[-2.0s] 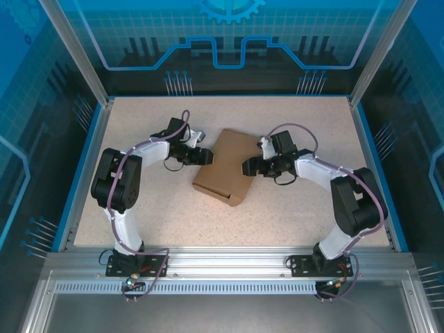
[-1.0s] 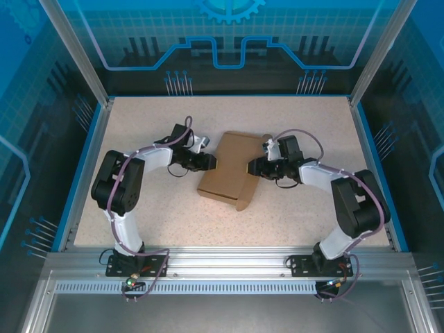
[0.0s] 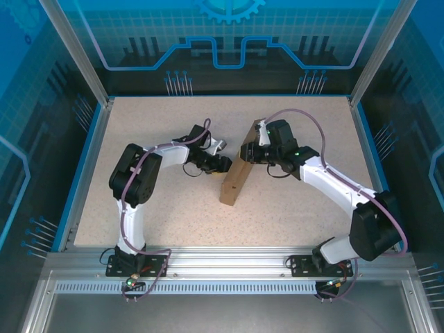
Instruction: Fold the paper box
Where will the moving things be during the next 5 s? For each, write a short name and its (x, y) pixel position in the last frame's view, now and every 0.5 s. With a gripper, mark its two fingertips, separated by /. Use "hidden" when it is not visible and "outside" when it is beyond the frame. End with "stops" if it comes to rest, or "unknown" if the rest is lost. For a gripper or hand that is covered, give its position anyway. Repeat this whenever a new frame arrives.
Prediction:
brown cardboard box: (241, 162) (241, 162) (241, 162) (241, 162) (233, 160) (225, 157) stops
robot's left gripper: (224, 172)/(233, 171) (210, 162)/(223, 162) (213, 170)/(232, 179) (222, 174)/(239, 185) (225, 173)/(234, 180) (204, 165)/(212, 173) (199, 160)/(204, 169) stops
robot's right gripper: (241, 152)/(247, 153) (239, 151)/(244, 152) (239, 151)/(244, 152) (239, 151)/(244, 151) (241, 149)/(247, 150) (257, 129)/(270, 124) (262, 133)/(271, 122) (262, 134)/(266, 127) (263, 131)/(263, 130) stops

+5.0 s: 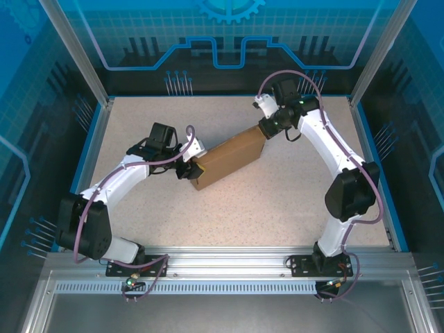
robot's left gripper: (200, 161)/(204, 170) (200, 161)/(204, 170) (200, 160)/(204, 170) (193, 146)/(204, 160) (189, 152)/(198, 159) (187, 153)/(191, 156) (188, 152)/(189, 153) (191, 155)/(191, 155) (192, 153)/(192, 153) (191, 155)/(191, 155) (187, 159)/(194, 158)
robot's right gripper: (263, 129)/(263, 129) (264, 133)/(264, 133) (264, 133)/(264, 133) (267, 134)/(268, 134) (267, 134)/(268, 134) (268, 134)/(268, 134) (268, 135)/(268, 135) (270, 138)/(271, 138) stops

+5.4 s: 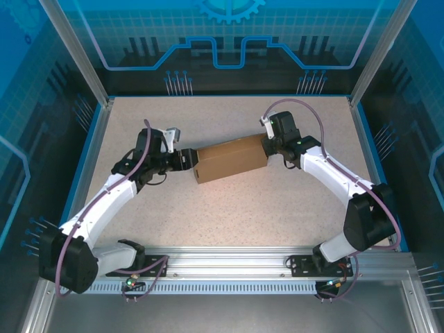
brown cardboard box: (230, 158) (230, 158) (231, 159) (231, 159) (232, 159) (232, 160) (232, 153) (231, 138) (231, 137) (230, 152) (230, 155)
robot's left gripper: (183, 158)/(197, 156) (184, 149)/(197, 145) (189, 155)/(198, 152) (189, 155)/(198, 153) (189, 156)/(198, 153) (191, 156)/(199, 154) (193, 148)/(199, 145) (193, 120)/(200, 118) (193, 136)/(200, 134) (195, 173)/(202, 170) (190, 170)/(203, 167)
robot's right gripper: (270, 139)/(270, 139) (270, 139)/(270, 139) (269, 141)/(273, 139) (266, 131)/(279, 127) (265, 140)/(274, 139) (261, 143)/(270, 143) (263, 137)/(270, 137) (260, 116)/(266, 116) (261, 131)/(268, 131) (258, 163)/(266, 163) (261, 163)/(274, 162)

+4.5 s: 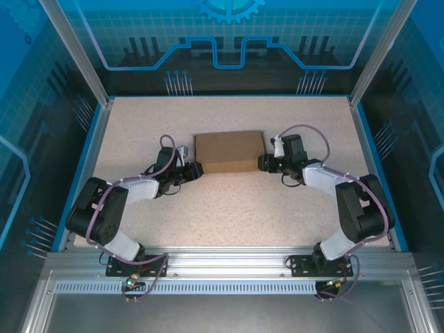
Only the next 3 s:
robot's left gripper: (195, 171)/(202, 169) (191, 171)/(204, 168) (156, 150)/(180, 148) (132, 164)/(156, 160) (146, 160)/(168, 159) (147, 156)/(169, 157) (147, 156)/(169, 157)
robot's right gripper: (259, 162)/(267, 162) (260, 164)/(273, 163) (281, 146)/(308, 141) (295, 166)/(320, 165) (292, 157)/(316, 155) (287, 157)/(310, 154) (287, 157)/(310, 154)

